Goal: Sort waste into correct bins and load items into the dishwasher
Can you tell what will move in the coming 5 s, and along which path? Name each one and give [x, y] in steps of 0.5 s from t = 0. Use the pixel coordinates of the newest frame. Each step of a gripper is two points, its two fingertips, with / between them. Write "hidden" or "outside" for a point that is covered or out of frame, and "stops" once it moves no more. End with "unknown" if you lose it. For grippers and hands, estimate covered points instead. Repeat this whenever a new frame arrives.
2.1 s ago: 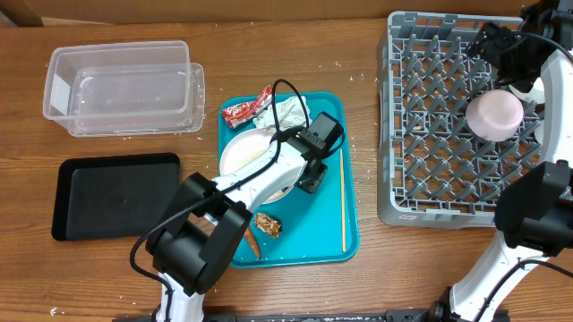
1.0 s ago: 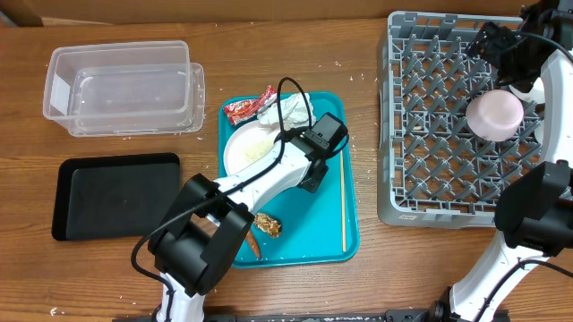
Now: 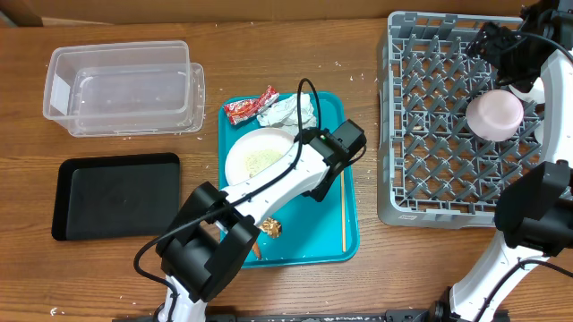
pale pink plate: [264, 165] [256, 160] [248, 154] [217, 154] [169, 157] [131, 162] [131, 174] [130, 172] [130, 170] [130, 168] [126, 167]
white rice: [263, 165] [257, 160] [250, 155] [218, 157] [169, 164] [130, 174] [131, 192] [130, 194] [130, 196] [129, 198] [127, 200]
robot's left gripper: [298, 181]/[298, 181] [297, 171]/[297, 171] [289, 167]/[289, 167] [243, 142]/[244, 142] [188, 129]/[188, 129] [163, 133]/[163, 133] [154, 143]/[155, 143] [154, 141]/[154, 141] [150, 132]/[150, 132] [139, 134]/[140, 134] [132, 133]/[132, 133]

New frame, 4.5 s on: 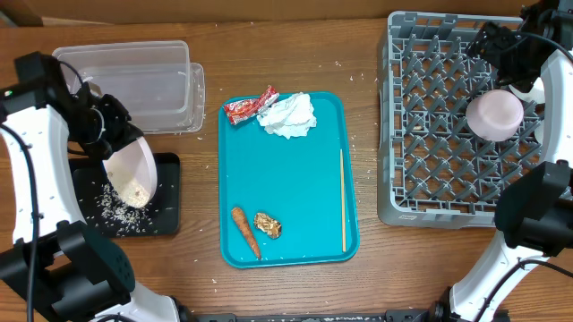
pale pink plate: [130, 168] [126, 167] [123, 165] [120, 164] [121, 163] [123, 161] [128, 173] [172, 146] [261, 138] [283, 152] [301, 163]
robot's left gripper: [139, 134]/[140, 134] [132, 133]/[132, 133] [122, 137]/[122, 137] [118, 134]/[118, 134] [122, 133]/[122, 133] [119, 135]/[119, 135] [126, 146]/[126, 145] [185, 128]/[185, 128] [301, 132]/[301, 132] [333, 163]/[333, 163] [322, 167]/[339, 173]

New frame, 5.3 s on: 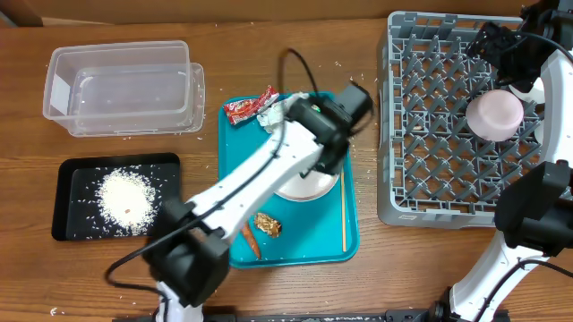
pale pink plate: [301, 163] [301, 163] [301, 163] [301, 163] [300, 163] [298, 164] [298, 166] [307, 152] [357, 67] [461, 28] [465, 40]
robot's left gripper: [305, 155]/[324, 159] [168, 130]/[196, 116] [127, 143]/[167, 113] stops
robot's right gripper: [467, 50]/[503, 73] [470, 33]/[506, 57] [404, 57]/[431, 79] [314, 111]/[345, 99] [315, 135]/[341, 124] [313, 146]/[331, 137] [322, 146]/[322, 146] [333, 144]/[333, 144] [412, 51]/[412, 51] [518, 33]/[518, 33] [516, 49]/[516, 49]

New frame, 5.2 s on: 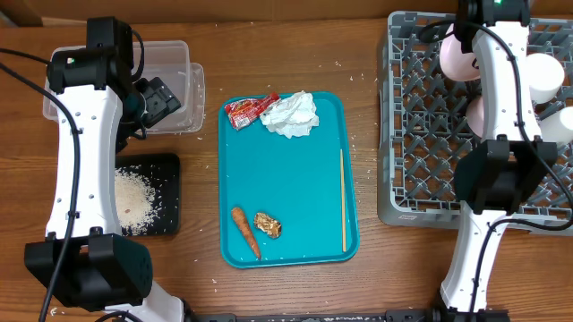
robot's left gripper: [128, 142]/[167, 112] [128, 142]/[167, 112] [128, 142]/[167, 112] [128, 142]/[167, 112] [128, 142]/[167, 112] [128, 142]/[167, 112] [128, 142]/[167, 112] [176, 125]/[210, 96] [283, 108]/[329, 106] [272, 96]/[311, 112] [272, 116]/[299, 131]
robot's right gripper: [510, 48]/[510, 48] [455, 44]/[486, 49] [366, 34]/[408, 46] [304, 83]/[343, 89] [283, 126]/[324, 121] [279, 107]/[320, 103] [317, 79]/[359, 83] [449, 32]/[496, 54] [516, 44]/[558, 76] stops

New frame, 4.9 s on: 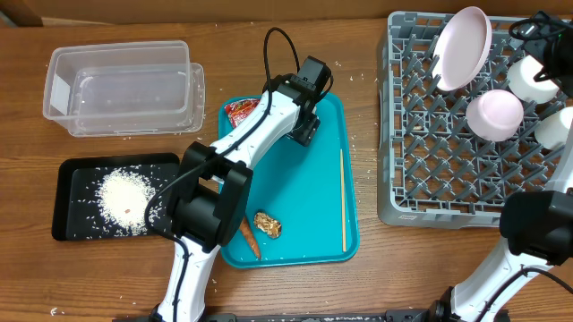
crumpled white napkin: hidden [296, 118] [295, 118] [294, 76] [174, 75] [144, 82] [155, 90] stops
red snack wrapper: [249, 110] [249, 110] [248, 115] [248, 115] [248, 115] [248, 115] [248, 115] [248, 115] [248, 115] [247, 119] [247, 122]
robot's left gripper: [272, 116]/[301, 132] [281, 118]/[286, 122] [294, 122]/[294, 122] [261, 72]/[261, 72] [126, 51]/[126, 51] [132, 81]/[172, 60] [270, 80]/[306, 89] [280, 119]/[312, 126] [281, 127]/[309, 134] [291, 139]/[291, 139] [303, 127]/[303, 127]

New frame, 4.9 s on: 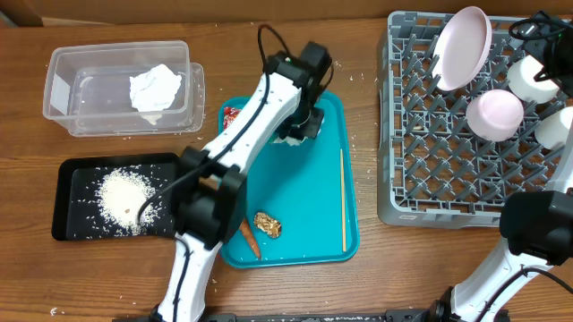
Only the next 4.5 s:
crumpled white napkin: [291, 128] hidden hidden hidden [109, 94] stops
red snack wrapper: [247, 122] [247, 122] [247, 122] [247, 122] [247, 122] hidden hidden hidden [220, 84] [142, 83]
robot's left gripper: [299, 136]/[299, 136] [243, 61]/[243, 61] [117, 59]/[134, 51] [145, 85]/[185, 68] [266, 92]/[301, 115] [254, 114]/[284, 132] [260, 123]/[281, 136] [271, 129]/[272, 129] [233, 54]/[234, 54] [128, 44]/[129, 43]

